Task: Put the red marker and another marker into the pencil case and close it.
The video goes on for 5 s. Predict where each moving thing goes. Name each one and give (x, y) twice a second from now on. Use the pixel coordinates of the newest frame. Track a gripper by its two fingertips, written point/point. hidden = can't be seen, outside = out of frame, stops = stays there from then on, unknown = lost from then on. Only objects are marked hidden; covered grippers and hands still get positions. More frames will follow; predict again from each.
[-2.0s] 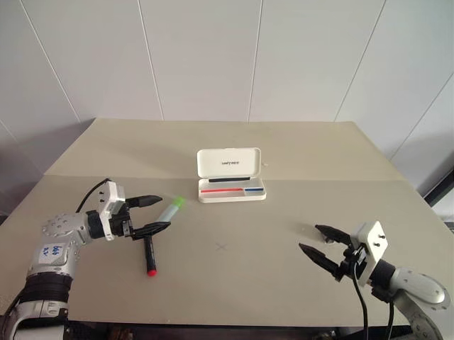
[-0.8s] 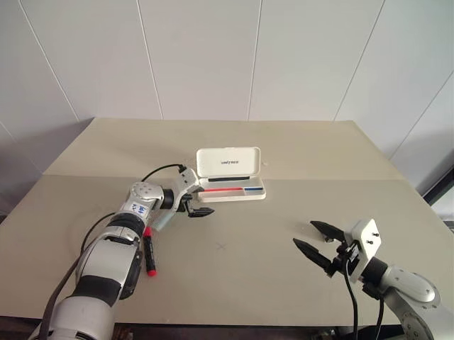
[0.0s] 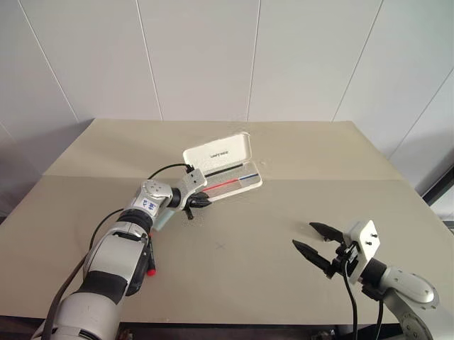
white pencil case: (222, 168) (225, 188) (227, 208) (234, 222) (237, 227) stops
black marker with red cap: (150, 251) (150, 251) (150, 251) (150, 251) (150, 251) (150, 251) (150, 251) (150, 251) (150, 251) (151, 250) (136, 229)
left gripper: (212, 203)/(209, 196) (206, 222)/(204, 216) (201, 241)/(200, 236) (205, 256)/(205, 251) (215, 270)/(217, 252) (218, 253)/(213, 221) (200, 222)/(175, 206) (173, 231)/(138, 229) (167, 239)/(132, 238) (155, 240)/(144, 239) (145, 222)/(137, 220)
right gripper: (292, 240)/(309, 223) (296, 242)/(312, 225) (299, 244)/(315, 227) (301, 246)/(318, 229) (304, 248)/(321, 231) (301, 245)/(316, 228) (295, 242)/(304, 222) (295, 240)/(299, 217) (299, 237)/(301, 212) (297, 237)/(300, 212) (296, 232)/(299, 208)

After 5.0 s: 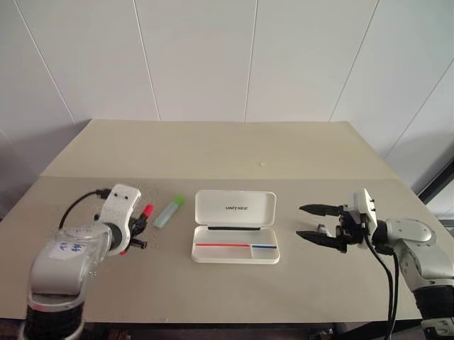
black marker with red cap: (136, 229) (181, 220) (231, 224) (238, 232) stops
translucent marker with green cap: (169, 213) (169, 213) (169, 213) hidden hidden (169, 213) (170, 213) (171, 212) (180, 208) (195, 202) (210, 196)
left gripper: (145, 222)/(137, 220) (190, 219)/(186, 213) (238, 229)/(238, 220) (245, 237)/(243, 228) (249, 252)/(247, 222) (237, 205)/(226, 176) (203, 196)/(182, 177) (189, 214)/(163, 202) (191, 215)/(171, 204) (200, 210)/(187, 197) (209, 205)/(204, 190)
right gripper: (296, 232)/(299, 208) (301, 235)/(307, 211) (308, 239)/(316, 215) (309, 242)/(317, 219) (309, 242)/(318, 219) (310, 244)/(318, 220) (310, 242)/(317, 219) (309, 240)/(317, 216) (310, 240)/(317, 216) stops

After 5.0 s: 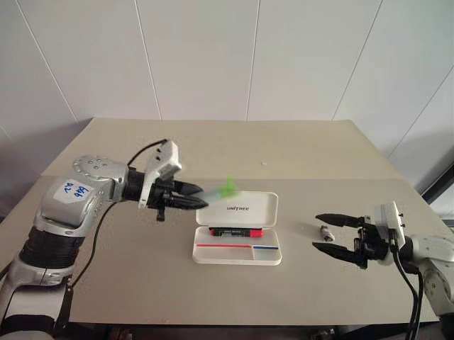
translucent marker with green cap: (210, 196) (229, 223) (232, 236) (227, 249) (226, 252) stops
small grey patterned eraser: (326, 233) (326, 233) (326, 233) (326, 233) (326, 233) (326, 233) (326, 233) (326, 233) (324, 234) (316, 234) (295, 225)
left gripper: (209, 205)/(204, 190) (230, 231)/(227, 217) (232, 243)/(229, 230) (225, 256)/(223, 242) (226, 259)/(223, 242) (230, 266)/(226, 234) (220, 251)/(216, 217) (198, 236)/(195, 202) (177, 229)/(174, 195) (161, 237)/(163, 202) (155, 229)/(156, 197)
right gripper: (312, 243)/(315, 216) (312, 248)/(316, 222) (313, 249)/(317, 223) (313, 249)/(318, 224) (315, 249)/(321, 224) (314, 246)/(322, 221) (312, 236)/(327, 220) (312, 232)/(332, 224) (314, 234)/(332, 230) (310, 235)/(323, 233) (290, 228)/(299, 222)

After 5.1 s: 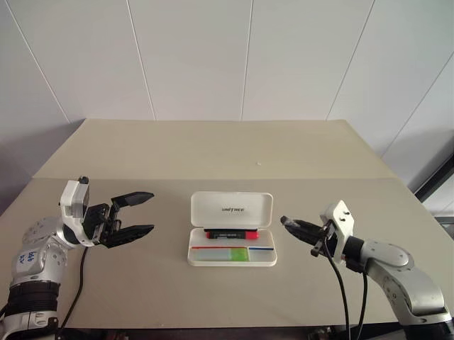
white pencil case: (236, 227) (236, 227) (236, 227) (236, 227) (236, 227) (236, 227) (236, 227) (236, 227) (237, 232) (237, 239) (238, 244)
small grey patterned eraser: (290, 223) (274, 237) (271, 247) (264, 249) (264, 253) (264, 253) (264, 253) (264, 253) (264, 253) (264, 253) hidden
left gripper: (155, 226)/(155, 195) (158, 230)/(159, 200) (163, 223)/(164, 194) (163, 226)/(165, 197) (167, 215)/(166, 188) (175, 199)/(171, 179) (187, 192)/(184, 180) (203, 190)/(202, 185) (208, 199)/(208, 195) (211, 218)/(211, 214) (213, 233)/(214, 230)
right gripper: (285, 226)/(294, 220) (269, 242)/(274, 233) (268, 252)/(271, 243) (261, 256)/(262, 241) (265, 250)/(267, 222) (281, 233)/(285, 207) (299, 230)/(302, 204) (315, 233)/(317, 206) (324, 226)/(326, 201) (331, 215)/(331, 192) (334, 211)/(332, 185)

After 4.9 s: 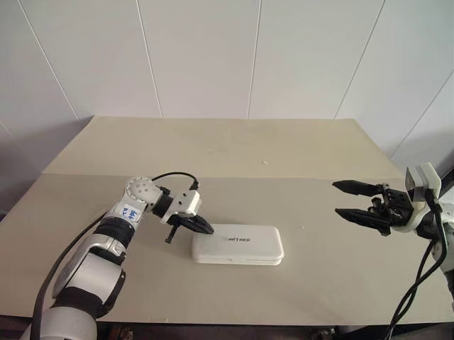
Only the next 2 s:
left gripper: (213, 233)/(214, 229) (215, 234)/(216, 232) (224, 224)/(226, 220) (216, 208)/(216, 204) (186, 226)/(186, 198)

